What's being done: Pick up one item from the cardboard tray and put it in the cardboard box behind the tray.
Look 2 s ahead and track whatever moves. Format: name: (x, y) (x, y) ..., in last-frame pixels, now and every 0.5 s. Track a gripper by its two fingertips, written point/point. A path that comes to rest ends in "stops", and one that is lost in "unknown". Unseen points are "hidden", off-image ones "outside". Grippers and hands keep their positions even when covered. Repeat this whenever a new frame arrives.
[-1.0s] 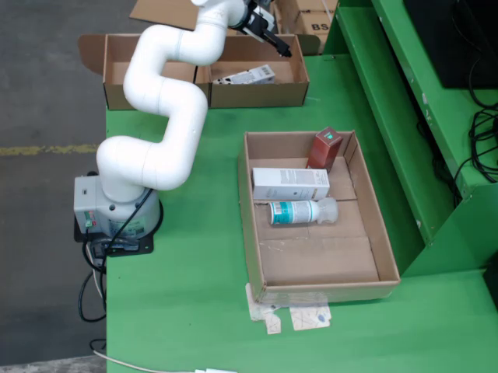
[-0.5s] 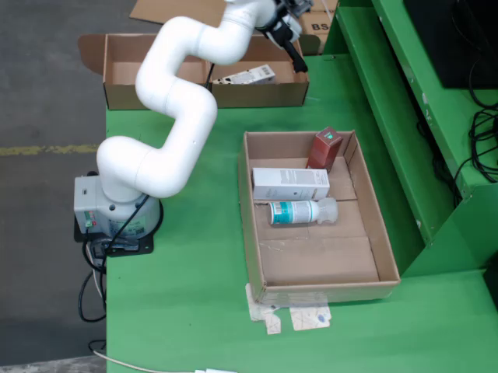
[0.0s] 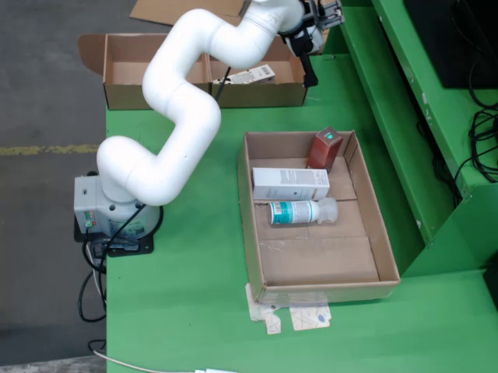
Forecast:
black robot gripper: (314, 84)/(307, 85) (312, 112)/(304, 114) (295, 144)/(286, 143) (260, 169)/(251, 166) (221, 188)/(211, 185)

